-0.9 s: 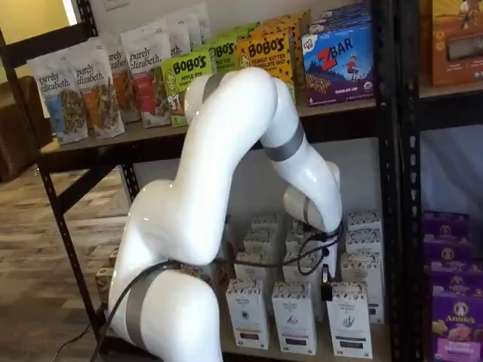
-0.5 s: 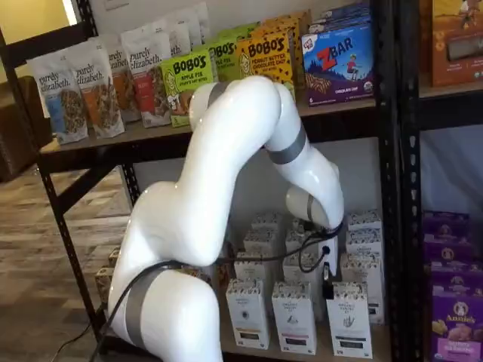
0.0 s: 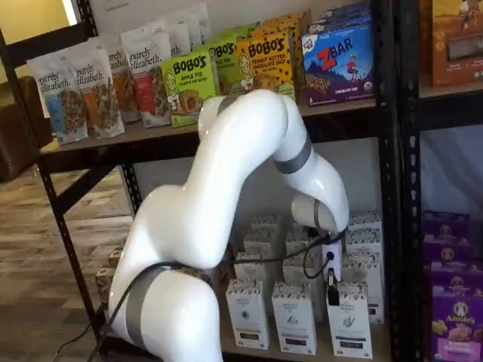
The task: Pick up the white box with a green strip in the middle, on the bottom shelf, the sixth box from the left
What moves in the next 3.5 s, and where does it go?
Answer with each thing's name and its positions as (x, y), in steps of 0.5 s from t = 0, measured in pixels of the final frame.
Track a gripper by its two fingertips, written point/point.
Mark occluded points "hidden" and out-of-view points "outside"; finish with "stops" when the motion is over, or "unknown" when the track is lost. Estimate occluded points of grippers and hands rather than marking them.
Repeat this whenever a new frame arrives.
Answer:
white box with green strip: (349, 320) (349, 320) (349, 320) (349, 320) (349, 320) (348, 321) (342, 323) (334, 325)
gripper: (334, 301)/(335, 277) (336, 304)/(337, 281) (338, 310)/(339, 286) (341, 311)/(341, 289) (342, 309)/(342, 291) (341, 307)/(341, 295) (336, 310)/(336, 296) (319, 308)/(320, 294)

